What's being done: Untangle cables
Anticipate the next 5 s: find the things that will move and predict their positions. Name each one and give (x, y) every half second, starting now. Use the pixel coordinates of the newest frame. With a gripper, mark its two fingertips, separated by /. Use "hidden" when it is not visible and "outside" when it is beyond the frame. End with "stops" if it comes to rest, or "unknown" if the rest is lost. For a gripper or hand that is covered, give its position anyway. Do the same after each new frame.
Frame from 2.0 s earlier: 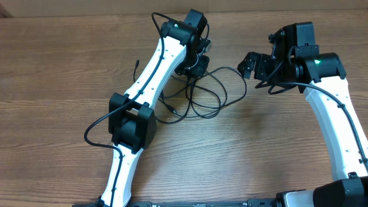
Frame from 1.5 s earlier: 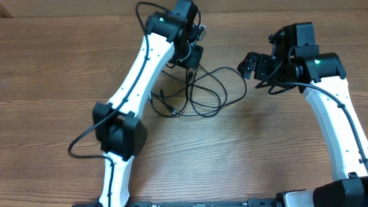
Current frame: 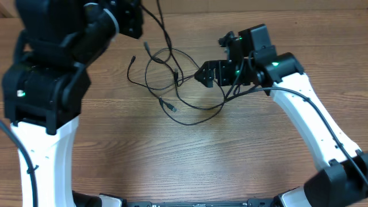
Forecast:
long black cable: (167, 40) (165, 40) (164, 40) (180, 30) (187, 32) (170, 55) (198, 75) (194, 75) (190, 76) (191, 72) (151, 47)
robot's left gripper: outside outside outside outside outside (125, 19)/(128, 20) (177, 36)/(182, 39) (189, 34)/(191, 39) (177, 25)/(185, 39) (192, 37)/(192, 37) outside
robot's right gripper: (197, 76)/(220, 74) (167, 78)/(185, 68) (170, 72)/(170, 71) (215, 49)/(215, 49) (233, 46)/(233, 46) (203, 37)/(203, 37) (194, 36)/(194, 36) (191, 36)/(191, 36) (187, 38)/(187, 38) (185, 38)/(185, 38) (221, 29)/(243, 41)

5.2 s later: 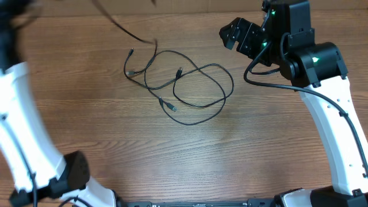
long black cable: (124, 32) (49, 56) (52, 79) (51, 92) (55, 92) (60, 90) (62, 94) (64, 95) (70, 95) (95, 106) (95, 106)
robot's left gripper: outside outside outside outside/(3, 75) outside/(14, 54) (12, 92)/(39, 75) (44, 108)/(56, 84) (39, 131)/(58, 107) (68, 118)/(81, 95) (29, 93)/(34, 68) (64, 80)/(82, 61)
robot's right gripper: (223, 34)/(248, 46) (224, 34)/(249, 46) (223, 37)/(250, 48) (222, 39)/(248, 50) (222, 42)/(248, 52) (222, 45)/(250, 56) (222, 45)/(250, 55) (214, 47)/(241, 53) (168, 72)/(185, 61) (150, 81)/(167, 68) (179, 63)/(200, 62)

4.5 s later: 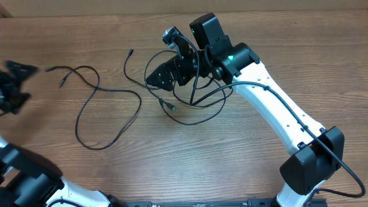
long black cable: (95, 106) (95, 106) (95, 106) (95, 108) (95, 110) (85, 116) (59, 126) (47, 131) (45, 133) stops
robot's left gripper: (29, 93)/(34, 68) (64, 80)/(82, 61) (78, 71)/(101, 59) (91, 93)/(111, 84) (87, 93)/(94, 89) (53, 105)/(53, 105) (23, 130)/(23, 129) (5, 120)/(19, 99) (11, 44)/(37, 24) (128, 37)/(159, 39) (169, 53)/(188, 68)
robot's right gripper: (150, 81)/(167, 68) (179, 63)/(200, 62) (212, 64)/(234, 71) (215, 71)/(239, 76) (215, 71)/(239, 77) (216, 74)/(240, 80) (216, 75)/(241, 80) (216, 73)/(240, 78) (219, 71)/(241, 76) (278, 53)/(305, 67) (282, 61)/(310, 76)

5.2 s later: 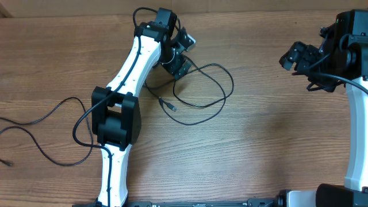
black cable with dark plugs: (181, 82) (181, 82) (181, 82) (180, 68) (191, 21) (134, 29) (49, 60) (30, 75) (42, 79) stops
black cable with silver USB plug: (184, 88) (184, 88) (184, 88) (185, 77) (195, 63) (201, 66) stops
robot's left gripper: (169, 61)/(185, 75) (168, 80)/(180, 92) (174, 85)/(175, 86) (174, 46)/(174, 46) outside outside outside outside/(4, 30) (5, 51)/(32, 34) (113, 32)/(140, 30) (164, 53)/(189, 52)
robot's right gripper: (282, 61)/(310, 76) (282, 62)/(310, 76) (282, 62)/(310, 77) (281, 62)/(310, 77) (281, 62)/(310, 77) (277, 70)/(305, 85) (276, 71)/(304, 86) (273, 69)/(299, 84) stops

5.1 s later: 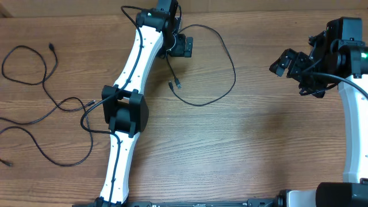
black cable with silver USB plug: (201, 66) (201, 66) (202, 66) (202, 66) (202, 68) (203, 73) (204, 77) (202, 77) stops
robot's left gripper: (165, 54)/(189, 54) (167, 65)/(187, 65) (173, 65)/(181, 65) (174, 68)/(174, 68) (174, 55)/(175, 55) (191, 85)/(191, 85) (183, 97)/(185, 97) (169, 92)/(192, 96) (162, 92)/(187, 95) (162, 96)/(186, 93) (163, 97)/(184, 93)

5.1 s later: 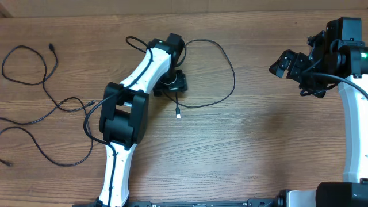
black cable with silver USB plug: (200, 77) (200, 77) (125, 57) (92, 69) (90, 83) (88, 86) stops
robot's left gripper: (163, 96)/(181, 93) (172, 91)/(172, 91) (137, 37)/(137, 37) (56, 35)/(56, 35) (50, 52)/(53, 50) (28, 66)/(54, 48) (76, 30)/(110, 24) (88, 27)/(124, 25) stops
robot's right gripper: (272, 70)/(299, 84) (272, 70)/(299, 84) (272, 70)/(299, 83) (272, 68)/(299, 82) (272, 69)/(299, 83) (272, 68)/(298, 81) (273, 73)/(296, 84) (302, 67)/(339, 78) (305, 71)/(343, 82) (310, 79)/(349, 89) (307, 62)/(347, 60)

